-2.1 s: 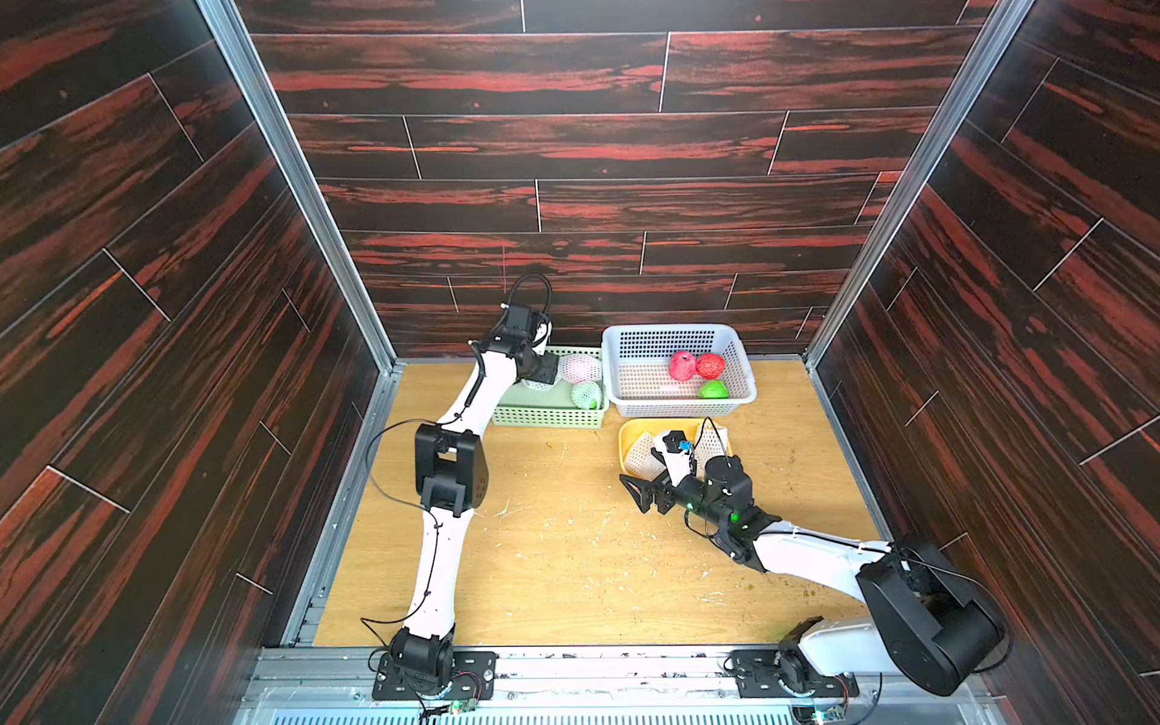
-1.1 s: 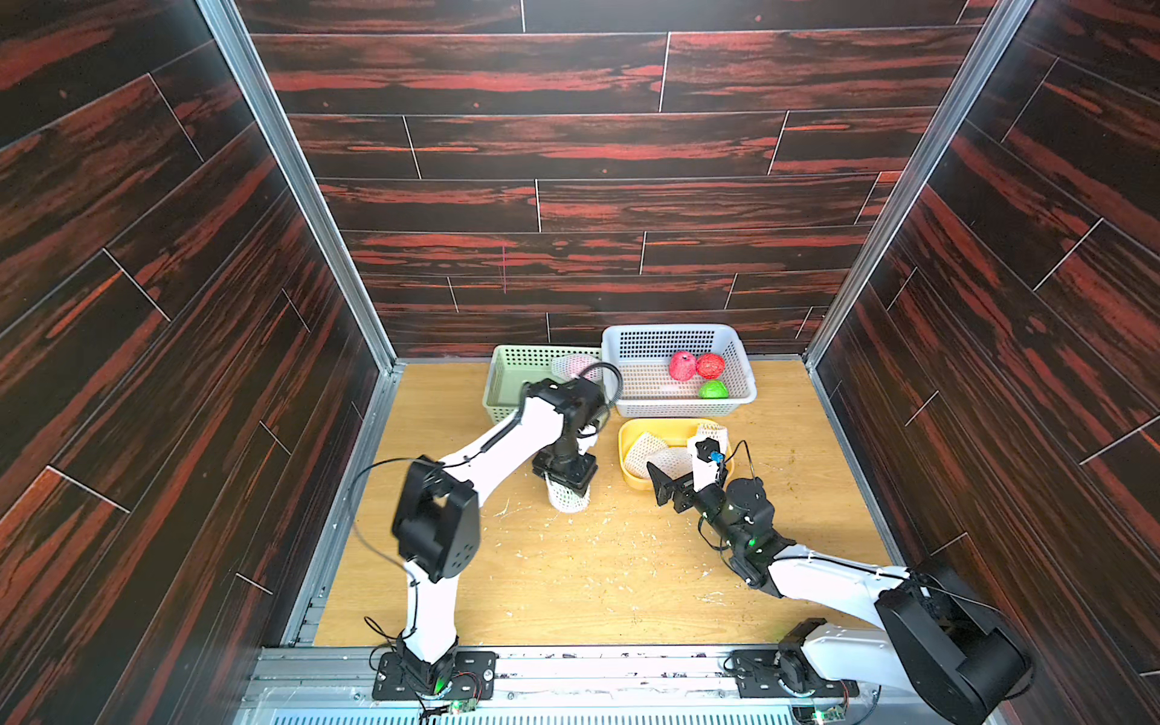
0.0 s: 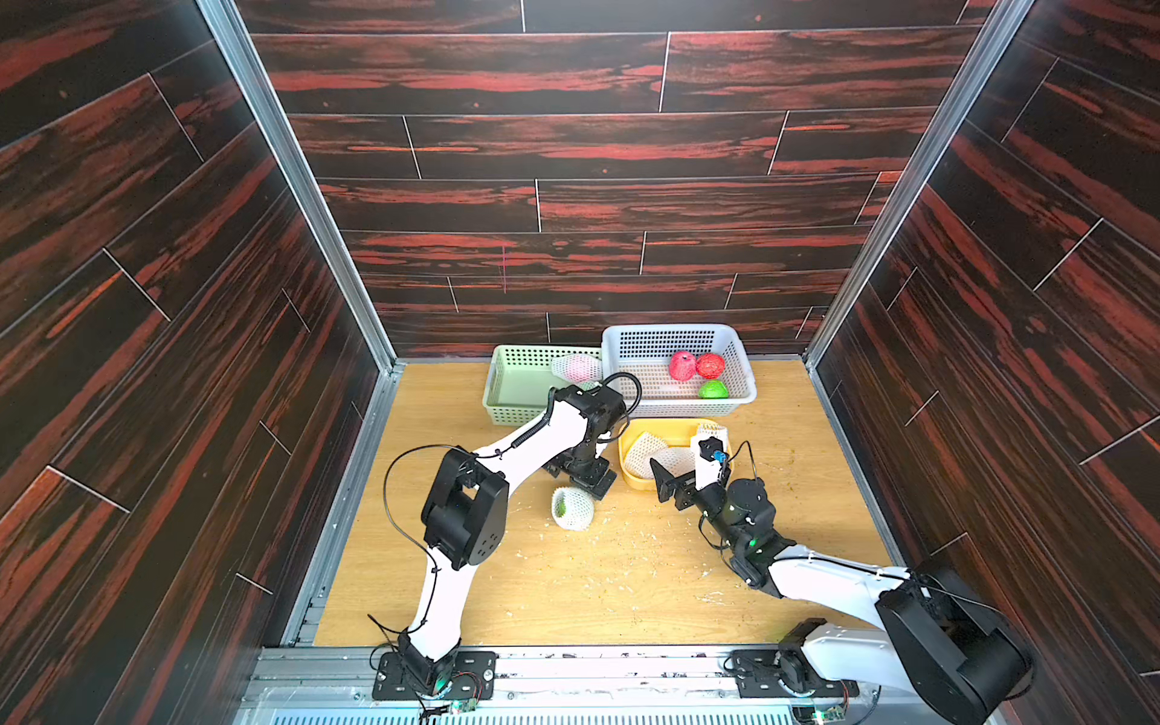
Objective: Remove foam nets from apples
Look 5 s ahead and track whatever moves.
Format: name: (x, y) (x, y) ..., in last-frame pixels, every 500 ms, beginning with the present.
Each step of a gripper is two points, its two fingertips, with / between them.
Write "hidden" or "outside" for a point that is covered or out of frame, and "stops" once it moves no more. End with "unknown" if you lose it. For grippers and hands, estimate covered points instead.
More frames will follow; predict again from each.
green apple: (573, 509) (575, 515) (575, 515) (576, 514) (578, 513) (578, 507) (588, 490) (606, 477) stops
white foam net: (573, 509) (575, 515) (575, 515) (576, 514) (578, 513) (575, 505) (582, 471) (615, 434) (672, 412) (685, 417) (672, 435)
robot's left gripper: (558, 476)/(596, 499) (552, 431)/(594, 453) (536, 462)/(579, 482) (556, 477)/(596, 500) (557, 500)/(594, 523) (565, 502)/(578, 509) (573, 459)/(578, 462) (610, 418)/(616, 422) (669, 395)/(674, 398) (671, 399)/(684, 401) (646, 423)/(664, 425)
robot's right gripper: (651, 461)/(691, 445) (651, 461)/(691, 445) (648, 463)/(687, 446) (643, 467)/(681, 449) (642, 468)/(680, 449) (642, 467)/(679, 448) (642, 466)/(680, 448) (662, 458)/(705, 444) (721, 447)/(771, 452) (715, 445)/(765, 449) (701, 440)/(751, 441)

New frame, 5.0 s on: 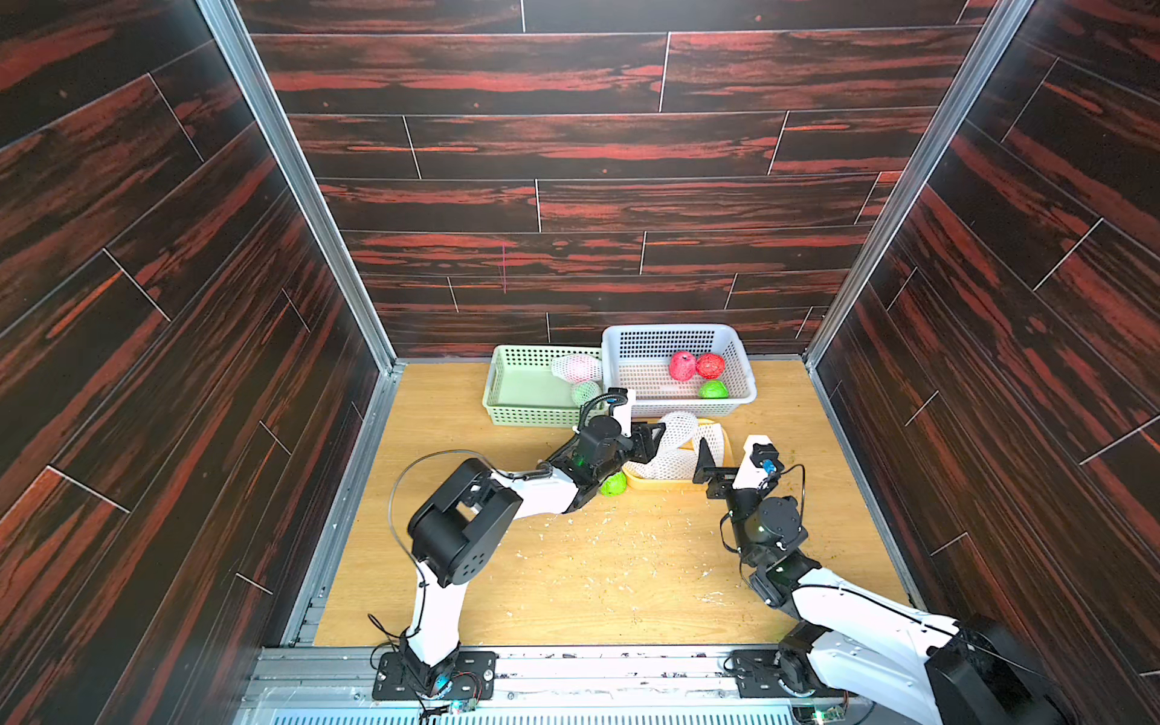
green apple: (611, 480) (611, 480) (611, 480) (611, 480) (611, 480) (612, 481) (616, 484) (616, 486) hidden (649, 344) (680, 321)
robot's left gripper: (646, 423)/(664, 425) (595, 415)/(619, 420) (567, 445)/(592, 453) (560, 443)/(586, 452) (535, 442)/(568, 450) (519, 464)/(553, 471) (518, 465)/(552, 471) (518, 467)/(552, 474) (519, 466)/(554, 473) (565, 406)/(607, 423) (590, 384)/(629, 398)
robot's right gripper: (701, 440)/(751, 441) (670, 389)/(703, 388) (646, 421)/(671, 421) (638, 439)/(668, 438) (616, 418)/(652, 410) (583, 472)/(615, 452) (590, 483)/(622, 465) (597, 500)/(629, 480) (597, 494)/(615, 482) (619, 384)/(638, 381) (669, 358)/(688, 358)

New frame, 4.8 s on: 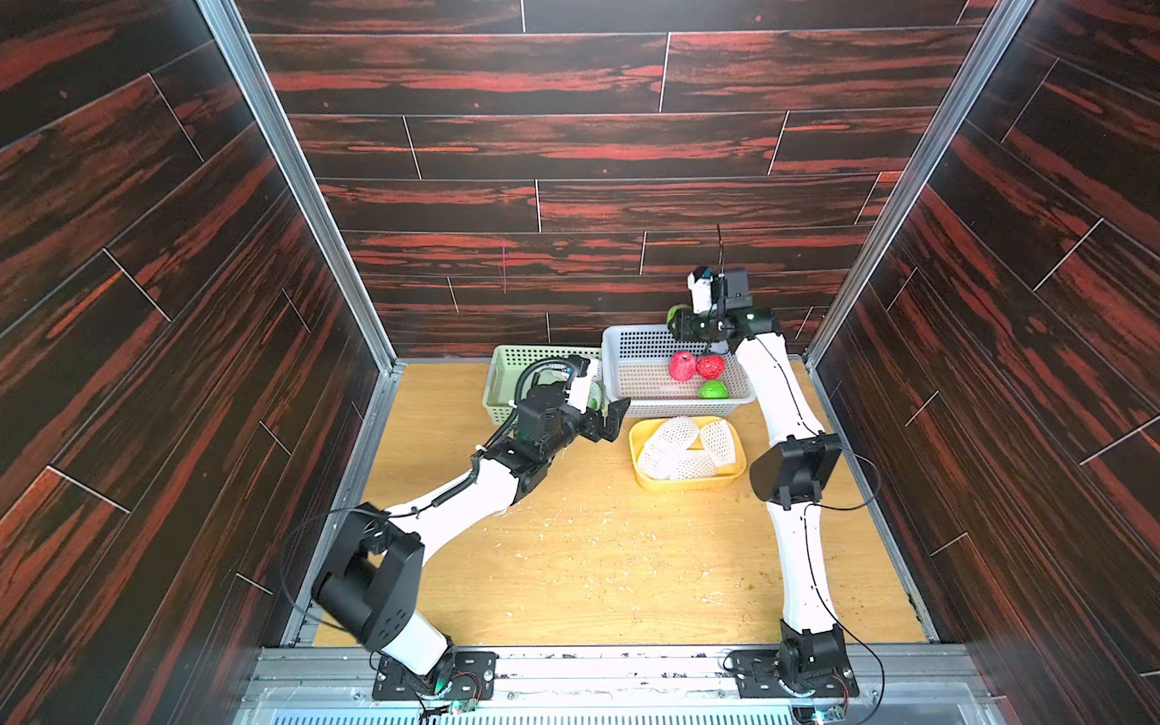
green apple: (680, 321) hidden (634, 391) stops
robot's left gripper: (588, 383)/(628, 400) (586, 382)/(625, 395) (573, 370)/(612, 376) (563, 366)/(601, 367) (566, 384)/(602, 381) (565, 391)/(601, 388) (566, 395)/(600, 392) (571, 396)/(602, 393) (576, 396)/(600, 395) (576, 391)/(599, 390) (568, 368)/(592, 369)
robot's right gripper: (671, 325)/(691, 326) (665, 366)/(688, 365) (664, 367)/(694, 364) (652, 349)/(686, 341) (639, 461)/(665, 436) (632, 470)/(658, 440) (628, 471)/(654, 443) stops

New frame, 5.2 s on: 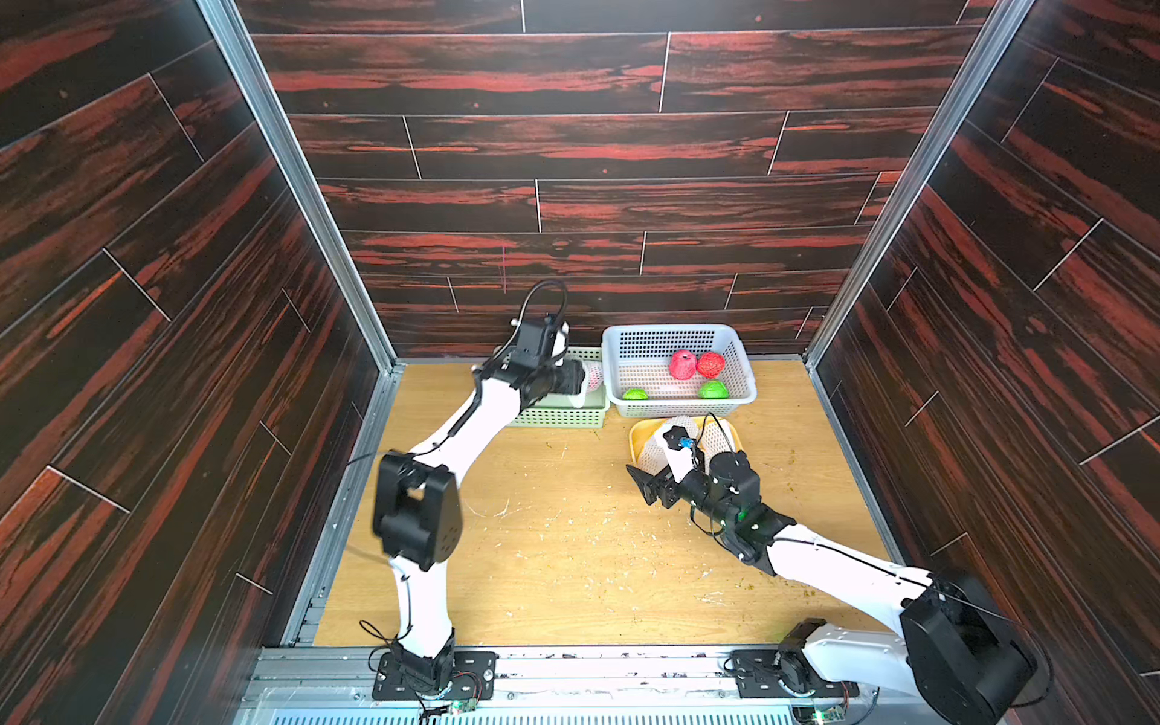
green apple in foam net: (571, 386) (578, 433) (584, 480) (586, 501) (584, 506) (569, 506) stops
robot's left gripper: (560, 374)/(585, 376) (576, 472)/(597, 486) (574, 493)/(598, 511) (562, 478)/(597, 501) (534, 476)/(568, 486) (510, 481)/(547, 483) (497, 479)/(531, 474) (506, 479)/(540, 475) stops
robot's right gripper: (627, 467)/(658, 441) (646, 454)/(684, 435) (645, 457)/(682, 438) (639, 460)/(675, 440) (594, 446)/(622, 432) (568, 490)/(596, 476) (579, 551)/(596, 510) (566, 542)/(578, 501) (557, 538)/(568, 502) (559, 521)/(566, 503) (564, 537)/(576, 502)

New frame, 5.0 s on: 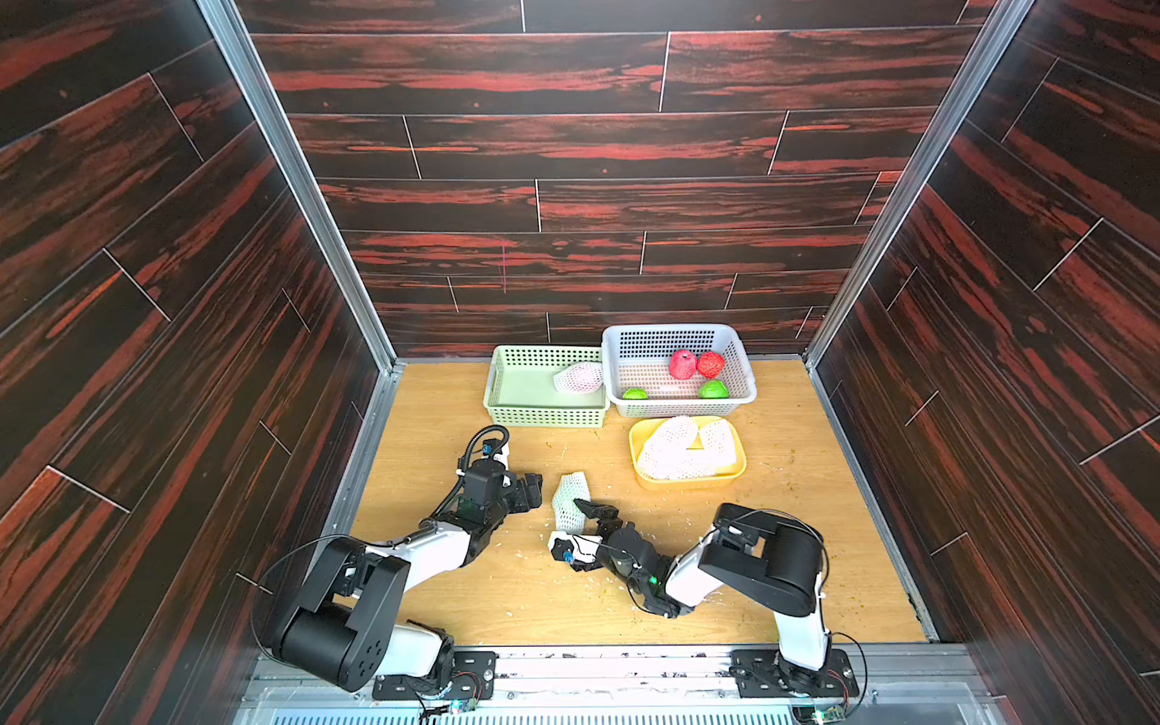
green apple in foam net: (571, 502) (571, 502) (571, 502) (571, 501) (570, 500) (569, 498) (575, 498) (571, 498) (585, 498) (586, 492) (588, 475)
robot's right gripper: (564, 537)/(576, 502) (566, 551)/(579, 509) (559, 550)/(568, 514) (560, 515)/(570, 495) (565, 504)/(569, 497) (565, 509)/(567, 505) (573, 492)/(575, 489) (571, 485)/(572, 484) (586, 486)/(587, 485) (584, 489)/(585, 488) (585, 464)/(586, 463)

